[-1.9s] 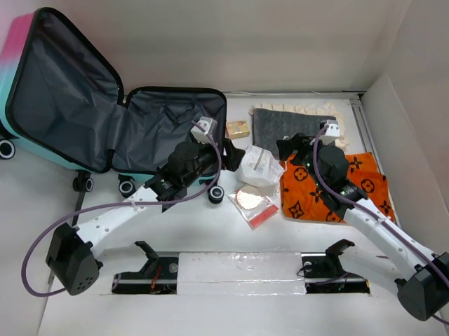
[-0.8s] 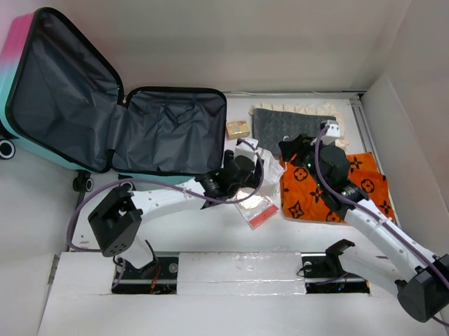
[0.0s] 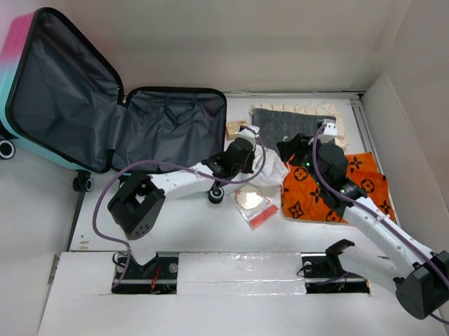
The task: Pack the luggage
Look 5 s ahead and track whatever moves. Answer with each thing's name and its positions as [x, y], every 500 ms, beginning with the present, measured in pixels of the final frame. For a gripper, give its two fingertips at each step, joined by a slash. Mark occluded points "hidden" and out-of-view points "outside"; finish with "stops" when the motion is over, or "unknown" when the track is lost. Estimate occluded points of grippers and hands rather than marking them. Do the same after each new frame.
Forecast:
white drawstring bag: [267, 167] [253, 163] [246, 162] [246, 162] [245, 162] [245, 163] [244, 163] [257, 158] [247, 130] [153, 132] [148, 128]
robot's left gripper: [250, 160]/[252, 161] [255, 132]/[256, 132] [203, 96]/[205, 96] [229, 148]/[253, 153] [249, 155]/[272, 168] [257, 162]/[273, 180] [251, 158]/[262, 171] [253, 157]/[255, 158] [234, 101]/[236, 102] [135, 103]/[156, 90] [208, 101]/[236, 97]
robot's right gripper: [278, 142]/[289, 143] [279, 142]/[290, 143] [277, 143]/[289, 143] [274, 143]/[288, 144] [283, 140]/[297, 142] [310, 136]/[325, 139] [313, 138]/[327, 140] [310, 139]/[323, 140] [315, 139]/[329, 140] [300, 139]/[314, 140] [298, 141]/[298, 141]

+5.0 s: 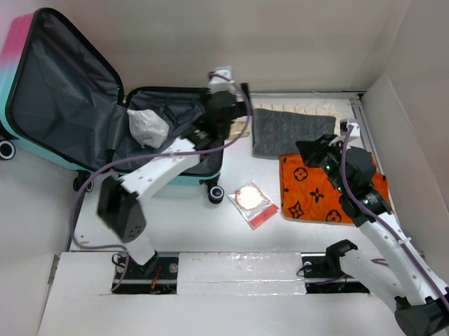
clear zip pouch with round pad: [253, 204] [253, 204] [253, 204] [252, 205] [252, 208] [230, 159] [173, 158] [163, 159] stops
small gold box: [238, 129] hidden hidden [238, 129] [238, 129] [238, 129] [238, 129] [238, 129] [238, 138] [238, 145] [238, 145]
robot's left gripper: [219, 99]/[246, 97] [238, 129]/[257, 134] [213, 106]/[236, 106] [204, 154]/[224, 156] [192, 151]/[213, 152] [182, 150]/[202, 145] [167, 152]/[186, 144] [177, 154]/[197, 149] [182, 153]/[202, 149] stops
robot's right gripper: [298, 141]/[298, 141] [299, 140]/[304, 140] [265, 169]/[277, 170] [250, 190]/[265, 189] [253, 193]/[253, 193] [240, 143]/[240, 143] [205, 127]/[216, 128] [242, 101]/[242, 101] [241, 121]/[241, 121] [252, 148]/[252, 148] [236, 134]/[254, 134]

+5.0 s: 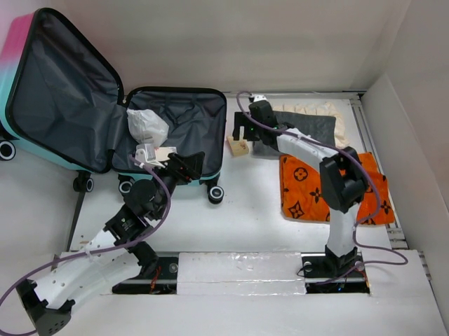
small gold box: [238, 145] [236, 142] [219, 120] [191, 133] [178, 146] stops
orange patterned towel: [335, 189] [335, 189] [335, 189] [335, 189] [335, 189] [333, 190] [322, 193] [311, 196] [309, 197] [294, 169] [201, 105]
robot's left gripper: [183, 155]/[202, 151] [180, 154]/[200, 151] [178, 153]/[198, 149] [169, 147]/[190, 140] [248, 170]/[272, 175] [277, 185]/[295, 190] [290, 189]/[291, 189] [255, 192]/[273, 196] [268, 189]/[272, 190] [279, 155]/[281, 156] [178, 74]/[180, 74]
robot's right gripper: [236, 134]/[254, 134] [233, 146]/[241, 146] [243, 122]/[251, 122] [188, 139]/[206, 135] [308, 116]/[326, 122] [299, 134]/[317, 138] [299, 135]/[317, 137] [295, 137]/[313, 138] [292, 139]/[309, 140] [297, 139]/[314, 139] [302, 136]/[318, 135]

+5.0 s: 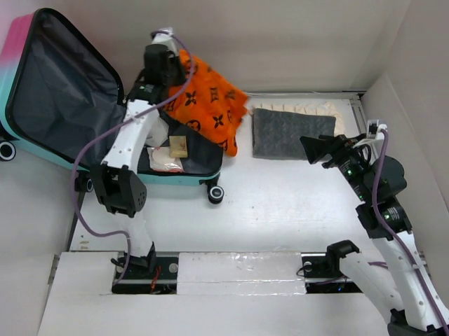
orange patterned towel: [204, 102] [171, 126] [169, 127] stops
grey cloth with cream ruffle: [297, 131] [297, 131] [297, 131] [297, 131] [296, 134] [293, 144] [293, 147] [297, 144] [270, 120] [205, 110] [176, 120]
robot's left gripper: [183, 72]/[186, 71] [132, 119]/[135, 118] [169, 90]/[197, 82] [256, 124]/[278, 124] [257, 133]/[261, 133] [263, 161]/[267, 161] [248, 163]/[267, 161] [263, 163]/[265, 162] [270, 101]/[272, 101] [148, 103]/[149, 102] [121, 120]/[125, 117]
robot's right gripper: [302, 136]/[319, 135] [295, 140]/[311, 139] [301, 141]/[305, 141] [314, 138]/[326, 139] [311, 139]/[324, 140] [310, 140]/[323, 140] [307, 141]/[319, 141] [305, 141]/[318, 141] [307, 141]/[319, 141] [305, 142]/[318, 141] [300, 142]/[313, 141]

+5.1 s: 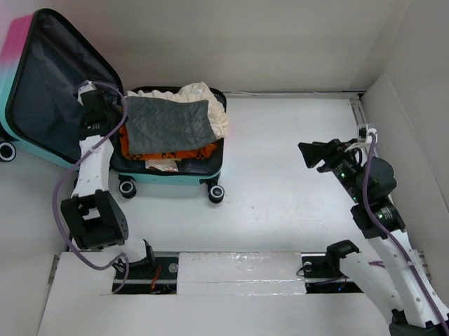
robot's left gripper: [119, 119]/[123, 116] [194, 105]/[198, 104] [221, 130]/[222, 129] [198, 128]/[200, 127] [203, 142]/[209, 140] [112, 130]/[128, 113] [43, 145]/[57, 124] [39, 152]/[50, 140] [48, 126]/[61, 110] [29, 170]/[40, 153] [35, 146]/[37, 144]
robot's right gripper: [300, 142]/[312, 142] [299, 143]/[299, 143] [299, 143]/[299, 143] [298, 144]/[298, 144] [297, 145]/[298, 144] [290, 148]/[296, 146] [279, 153]/[284, 152] [277, 154]/[282, 152] [271, 158]/[276, 156] [272, 157]/[277, 155] [266, 161]/[271, 158]

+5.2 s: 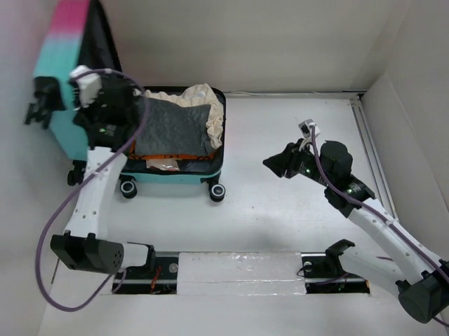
pink and teal suitcase: [123, 106] [172, 120] [189, 134] [191, 134] [205, 137] [223, 142] [226, 145] [225, 144] [226, 140] [230, 136] [232, 135]
grey cloth with cream ruffle: [175, 122] [184, 122] hidden hidden hidden hidden hidden hidden hidden hidden hidden
robot's left gripper: [78, 119]/[80, 117] [196, 149]/[227, 155] [176, 114]/[202, 107] [104, 116]/[109, 111] [149, 152]/[150, 149] [169, 188]/[183, 179] [151, 110]/[162, 99] [149, 118]/[158, 108] [160, 169]/[168, 159] [164, 172]/[174, 163] [177, 157]/[191, 147]
robot's right gripper: [263, 160]/[269, 158] [268, 154]/[275, 153] [273, 152]/[273, 152] [261, 141]/[261, 141] [263, 123]/[263, 123] [268, 88]/[272, 89] [306, 115]/[306, 115] [290, 160]/[290, 160] [268, 101]/[268, 101] [261, 65]/[269, 66] [277, 179]/[279, 177]

